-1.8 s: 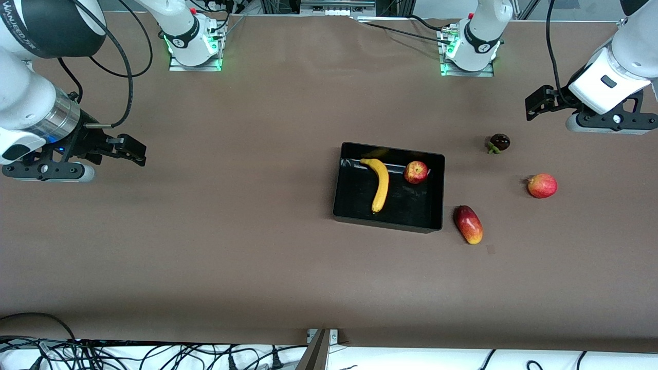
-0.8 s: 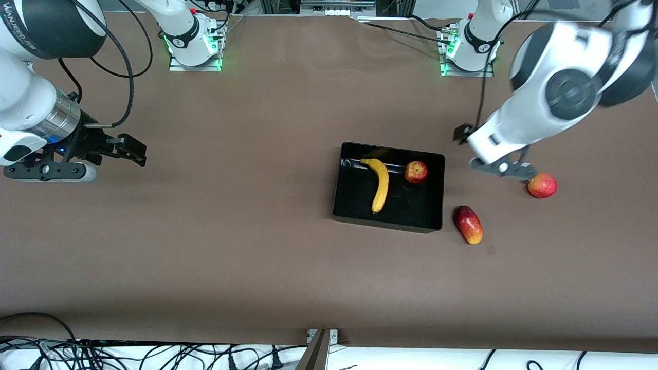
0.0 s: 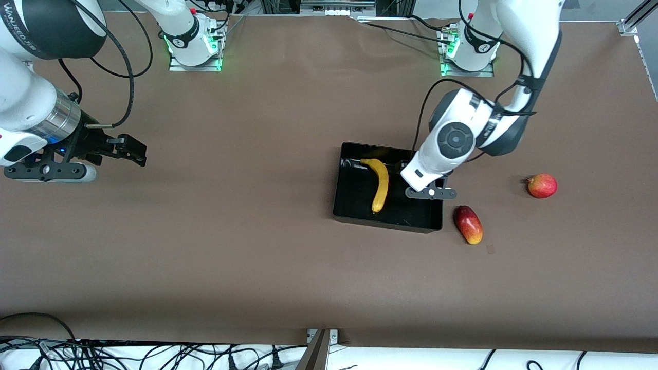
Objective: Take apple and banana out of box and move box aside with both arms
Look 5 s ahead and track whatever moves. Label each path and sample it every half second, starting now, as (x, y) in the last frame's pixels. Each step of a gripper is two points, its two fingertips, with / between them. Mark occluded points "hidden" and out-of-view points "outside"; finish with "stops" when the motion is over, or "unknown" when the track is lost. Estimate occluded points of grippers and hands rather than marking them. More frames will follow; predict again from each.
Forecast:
robot's left gripper: (404, 173)/(433, 174) (399, 177)/(427, 177) (401, 178)/(425, 178) (405, 181)/(424, 181) (438, 178)/(460, 178) (471, 177)/(492, 179) (464, 173)/(484, 177) (472, 170)/(501, 175) (435, 162)/(467, 171) (373, 175)/(402, 182) (357, 182)/(383, 187)

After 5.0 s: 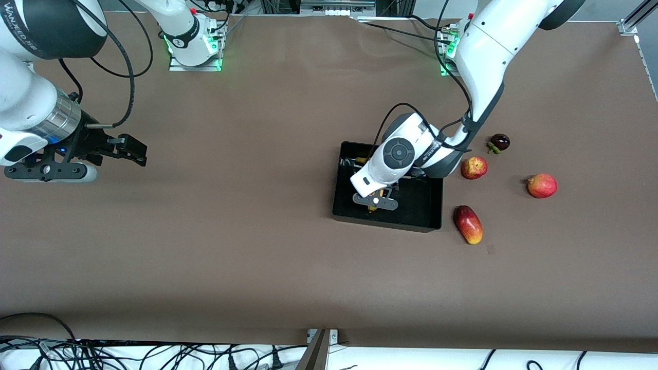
yellow banana: (375, 183) (377, 182) (374, 183) (380, 185) (386, 187) (438, 184) (503, 198) (507, 205) (502, 207) stops
robot's left gripper: (357, 182)/(383, 187) (361, 184)/(386, 190) (365, 183)/(391, 189) (373, 184)/(385, 186) (386, 187)/(396, 188) (425, 182)/(436, 183) (512, 199)/(523, 202) (505, 209)/(515, 213) (506, 208)/(532, 217) (533, 179)/(570, 193) (558, 161)/(599, 170)
robot's right gripper: (103, 162)/(143, 162) (103, 162)/(143, 162) (103, 162)/(143, 162) (103, 162)/(143, 162) (103, 162)/(143, 162) (103, 162)/(144, 162) (104, 162)/(144, 162) (104, 162)/(144, 162) (104, 162)/(144, 162) (122, 172)/(160, 168) (216, 170)/(250, 166)

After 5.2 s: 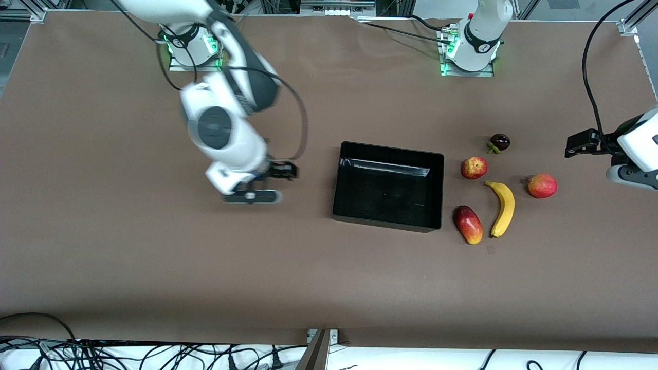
black rectangular box: (389, 187) (389, 187) (389, 187) (382, 196) (357, 201) (302, 197) (242, 191) (182, 186) (181, 189) stops
robot's left gripper: (568, 155)/(610, 162) (564, 152)/(606, 155) (563, 146)/(604, 149) (559, 140)/(600, 143) (557, 134)/(599, 138) (558, 124)/(599, 128) stops
robot's right gripper: (258, 176)/(289, 176) (317, 160)/(344, 165) (326, 161)/(349, 168) (337, 167)/(340, 167) (313, 173)/(314, 173) (233, 189)/(234, 189) (164, 187)/(165, 187) (139, 176)/(140, 175) (141, 178)/(142, 178) (138, 183)/(146, 182) (113, 194)/(141, 189)

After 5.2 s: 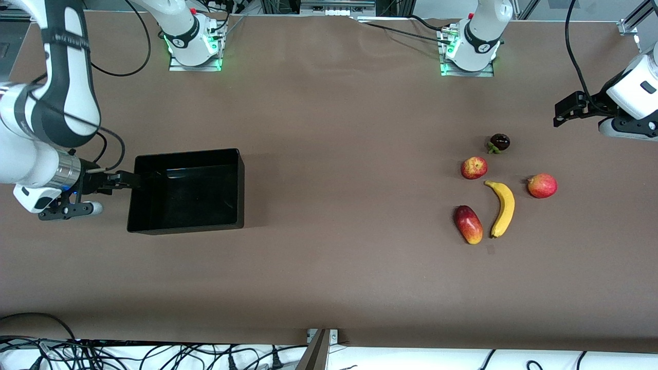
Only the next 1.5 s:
robot's right gripper: (113, 190)/(143, 186) (101, 164)/(135, 159) (94, 136)/(132, 131) (90, 130)/(129, 124)

